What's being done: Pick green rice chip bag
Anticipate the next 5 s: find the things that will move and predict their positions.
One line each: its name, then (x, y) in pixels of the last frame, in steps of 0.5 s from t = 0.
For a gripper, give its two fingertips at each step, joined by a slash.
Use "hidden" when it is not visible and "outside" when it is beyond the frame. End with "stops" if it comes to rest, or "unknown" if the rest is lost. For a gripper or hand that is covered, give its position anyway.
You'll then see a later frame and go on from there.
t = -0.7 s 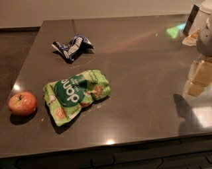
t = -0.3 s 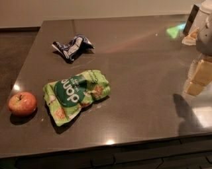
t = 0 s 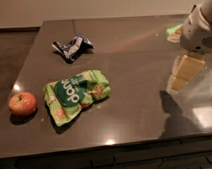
green rice chip bag: (76, 96) (76, 96) (76, 96) (76, 96) (76, 96) (76, 96) (76, 96) (75, 96) (79, 92) (87, 84) (92, 71)
robot gripper: (172, 92)/(169, 40) (143, 87)/(141, 38) (120, 88)/(119, 43) (104, 94)/(102, 51) (93, 103)/(92, 60) (87, 105)/(87, 67) (85, 105)/(85, 73) (87, 99)/(88, 87) (91, 93)/(92, 84) (99, 84)/(99, 75) (106, 72)/(105, 62)

